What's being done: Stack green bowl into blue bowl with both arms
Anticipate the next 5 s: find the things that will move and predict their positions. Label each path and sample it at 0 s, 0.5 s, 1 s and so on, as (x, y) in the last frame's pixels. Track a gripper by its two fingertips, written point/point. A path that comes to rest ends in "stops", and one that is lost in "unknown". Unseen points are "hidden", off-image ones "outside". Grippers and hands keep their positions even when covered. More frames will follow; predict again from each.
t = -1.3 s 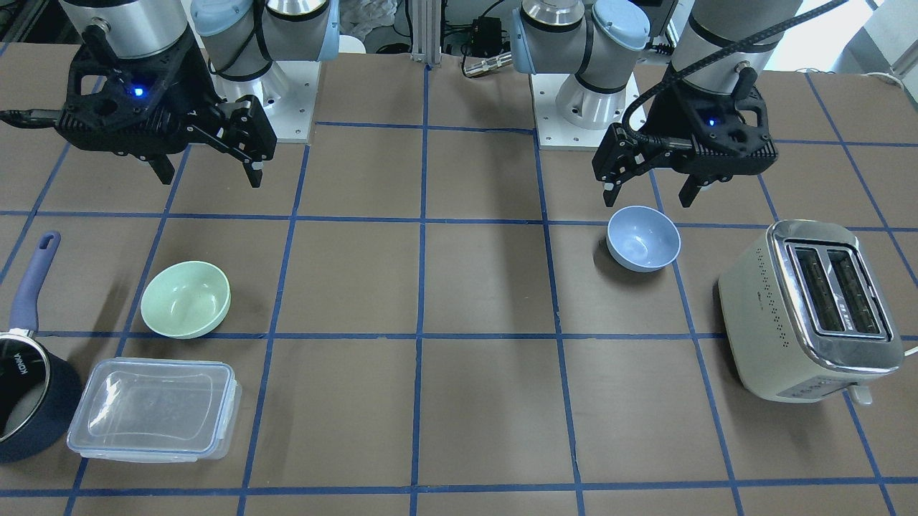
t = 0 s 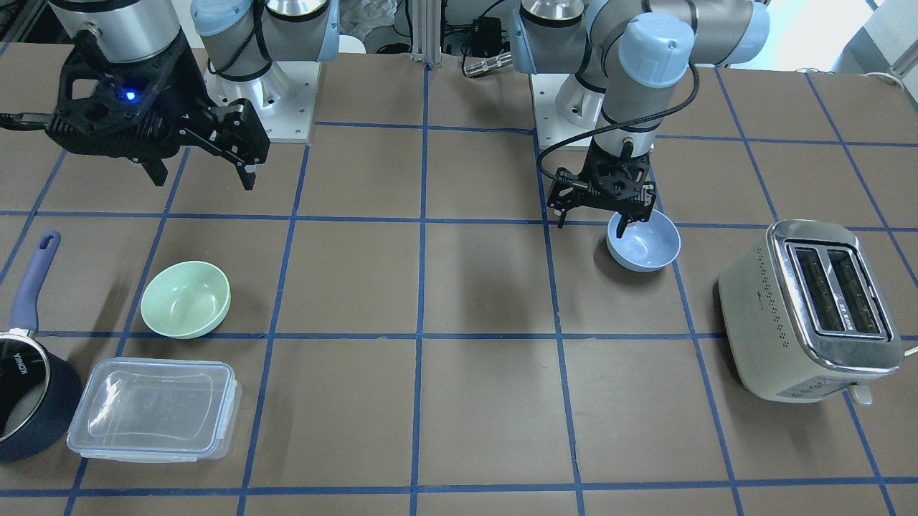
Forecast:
blue bowl: (643, 239) (643, 239) (642, 239) (642, 238) (639, 238) (608, 256) (555, 282) (482, 313) (460, 319) (437, 326) (430, 328)
green bowl: (185, 300) (185, 300) (185, 300) (185, 300) (185, 300) (185, 300) (185, 300) (193, 301) (228, 305) (262, 310) (331, 312)
robot's left gripper: (617, 233)/(564, 225) (637, 218)/(588, 218) (636, 221)/(597, 221) (616, 228)/(593, 226) (607, 232)/(604, 231) (593, 244)/(590, 244) (513, 283)/(510, 284) (434, 319)/(432, 319) (402, 326)/(398, 326) (491, 326)/(433, 324) (642, 255)/(569, 244)
robot's right gripper: (248, 184)/(168, 180) (245, 179)/(162, 176) (252, 189)/(171, 186) (247, 203)/(172, 203) (195, 236)/(131, 234) (187, 266)/(131, 267) (180, 283)/(137, 283) (170, 290)/(160, 289) (148, 300)/(145, 300) (203, 302)/(201, 302) (334, 294)/(332, 293)

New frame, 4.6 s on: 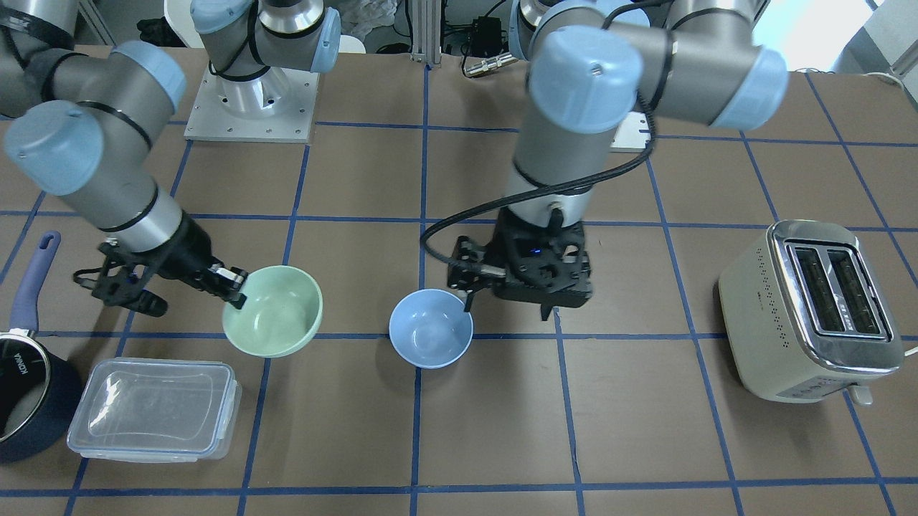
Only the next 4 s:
green bowl: (273, 311) (355, 312) (435, 314) (433, 317) stops
robot's left gripper: (538, 315)/(470, 308) (664, 233)/(592, 222) (672, 220)/(601, 210) (673, 219)/(602, 208) (671, 218)/(601, 208) stops
robot's right gripper: (240, 302)/(238, 301) (367, 294)/(364, 293) (402, 299)/(400, 298) (414, 305)/(393, 296) (409, 310)/(359, 291) (385, 251)/(319, 234) (303, 165)/(230, 159) (257, 150)/(185, 147) (241, 171)/(169, 158)

